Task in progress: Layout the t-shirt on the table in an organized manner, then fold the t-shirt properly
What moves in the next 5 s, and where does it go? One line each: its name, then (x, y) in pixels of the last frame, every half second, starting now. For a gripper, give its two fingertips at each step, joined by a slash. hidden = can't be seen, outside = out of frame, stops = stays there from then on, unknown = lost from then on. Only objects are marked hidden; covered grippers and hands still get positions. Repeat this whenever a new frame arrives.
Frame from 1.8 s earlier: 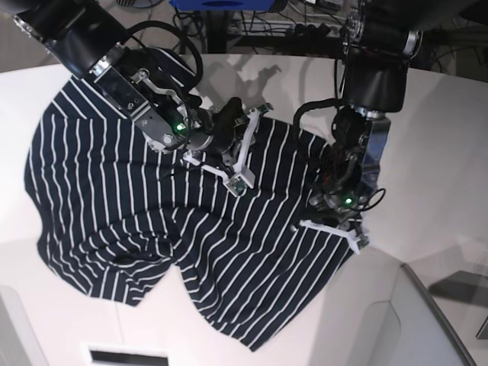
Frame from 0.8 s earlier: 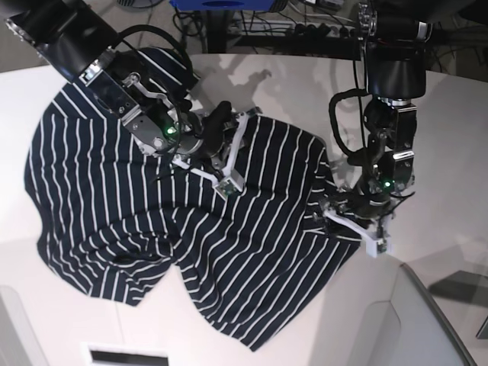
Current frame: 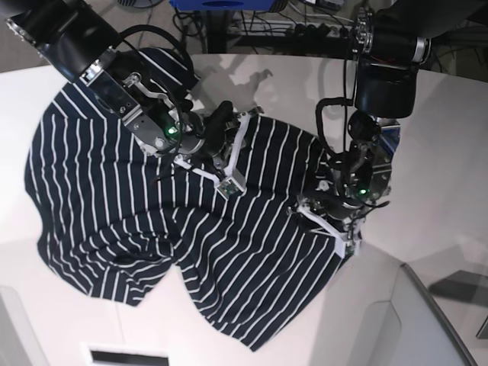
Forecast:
navy striped t-shirt: (184, 200) (184, 200) (184, 200) (182, 200) (189, 197) (201, 192) (208, 186) (208, 185) (208, 185) (208, 182) (205, 178)
robot's left gripper: (328, 223)/(304, 225) (325, 219)/(302, 222) (319, 219)/(308, 221) (315, 219)/(314, 219) (356, 223)/(354, 223) (407, 151)/(406, 151) (404, 142)/(403, 143) (404, 135)/(402, 136) stops
robot's right gripper: (253, 147)/(247, 150) (252, 147)/(247, 150) (252, 147)/(247, 150) (252, 146)/(247, 150) (251, 146)/(246, 149) (223, 162)/(218, 164) (102, 171)/(81, 162) (78, 125)/(60, 116) (78, 104)/(61, 95) (101, 97)/(85, 90) (70, 104)/(70, 104)

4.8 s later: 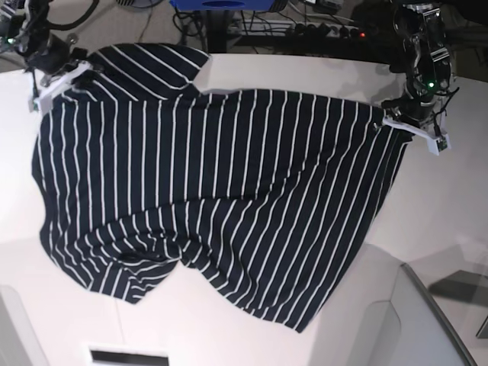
navy striped t-shirt: (207, 180) (203, 179) (202, 189) (199, 215) (196, 244) (193, 277) (191, 313) (194, 334) (197, 323) (209, 292) (218, 263)
robot's left gripper: (404, 132)/(403, 133) (406, 129)/(405, 130) (410, 155)/(408, 156) (424, 245)/(422, 245) (387, 279)/(385, 279) (390, 323)/(388, 323) outside outside outside (401, 319)/(399, 319) (399, 205)/(397, 205)
robot's right gripper: (93, 87)/(92, 87) (56, 110)/(55, 110) (37, 150)/(36, 150) (31, 249)/(30, 249) (47, 291)/(46, 291) (46, 345)/(46, 345) outside outside outside (36, 296)/(35, 296) (56, 208)/(55, 208)

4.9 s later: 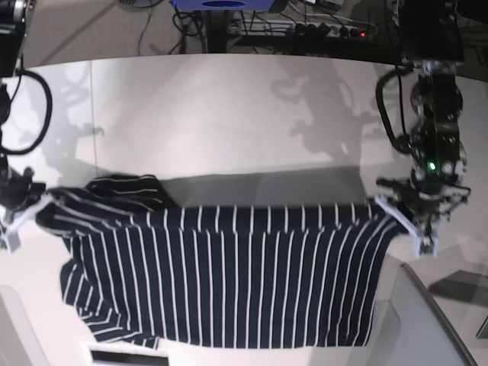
navy striped t-shirt: (218, 267) (220, 246) (221, 229) (220, 217) (220, 227) (218, 235) (218, 236) (218, 236) (218, 236) (218, 236) (217, 223)
robot's left gripper: (405, 223)/(403, 223) (394, 172)/(392, 172) (391, 157)/(390, 157) (389, 143)/(387, 143) (394, 186)/(393, 186) (392, 175)/(391, 175) (387, 170)/(385, 170) (387, 173)/(386, 173) (389, 173)/(387, 174) (388, 173)/(386, 173) (385, 146)/(384, 146)
robot's right gripper: (55, 224)/(54, 224) (65, 170)/(64, 170) (89, 138)/(88, 138) (82, 117)/(82, 117) (77, 188)/(76, 187) (89, 200)/(88, 199) (77, 227)/(54, 223) (74, 161)/(51, 151) (81, 156)/(62, 148) (79, 138)/(78, 137) (90, 84)/(89, 84)

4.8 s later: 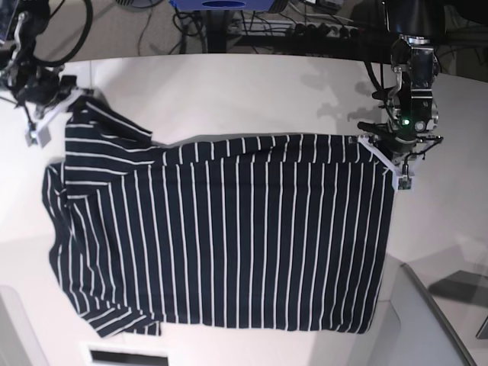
navy striped t-shirt: (217, 230) (217, 214) (217, 205) (218, 199) stops
robot's left gripper: (386, 157)/(385, 157) (389, 149)/(388, 149) (391, 119)/(390, 119) (424, 97)/(394, 103) (423, 58)/(404, 75) (433, 97)/(407, 108) (401, 111)/(374, 119) (403, 88)/(390, 92) (396, 88)/(383, 92) (384, 96)/(383, 96) (392, 107)/(390, 107)
robot's right gripper: (85, 112)/(84, 112) (71, 80)/(70, 80) (72, 71)/(71, 71) (72, 67)/(71, 67) (74, 67)/(73, 67) (74, 67)/(73, 67) (74, 68)/(73, 68) (75, 71)/(74, 71) (76, 73)/(75, 73) (77, 59)/(76, 59) (77, 71)/(76, 71)

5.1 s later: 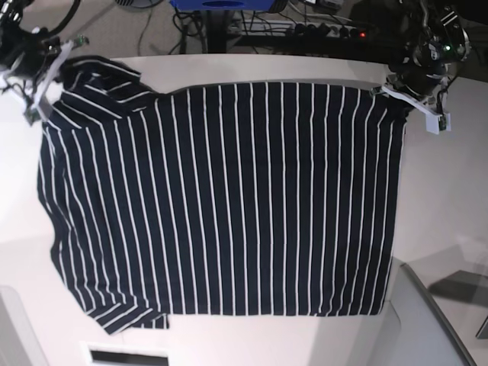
navy striped t-shirt: (218, 197) (221, 205) (220, 220) (216, 231) (216, 240) (217, 248) stops
robot's left gripper: (394, 114)/(393, 114) (396, 142)/(394, 143) (383, 176)/(382, 176) (390, 197)/(388, 197) (398, 207)/(396, 207) (394, 222)/(393, 223) (412, 234)/(384, 249) (420, 169)/(385, 183) (414, 140)/(380, 154) (405, 135)/(372, 151) (397, 162)/(371, 184)
robot's right gripper: (73, 87)/(71, 88) (82, 171)/(81, 171) (94, 224)/(93, 225) (118, 250)/(117, 250) (116, 282)/(115, 282) (126, 299)/(125, 299) (129, 295)/(106, 301) (72, 192)/(51, 181) (61, 182)/(52, 163) (63, 190)/(59, 181) (62, 181)/(61, 180)

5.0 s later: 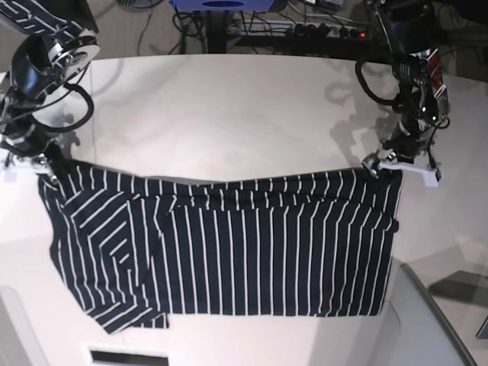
navy striped t-shirt: (217, 247) (217, 247) (222, 252) (222, 261) (223, 226) (224, 207) (224, 184) (224, 167) (224, 161) stops
robot's left gripper: (397, 162)/(371, 184) (381, 181)/(380, 181) (400, 205)/(399, 206) (410, 222)/(409, 223) (397, 170)/(396, 171) (396, 142)/(395, 142) (399, 119)/(398, 119) (400, 109)/(399, 110) (395, 98)/(394, 98) (396, 96)/(394, 96) (456, 76)/(429, 100)
robot's right gripper: (62, 181)/(61, 180) (68, 186)/(68, 185) (46, 229)/(45, 228) (37, 243)/(36, 242) (46, 186)/(45, 185) (48, 155)/(47, 154) (55, 123)/(55, 122) (49, 102)/(48, 102) (49, 102)/(48, 102) (48, 102)/(48, 101) (30, 108)/(9, 91)

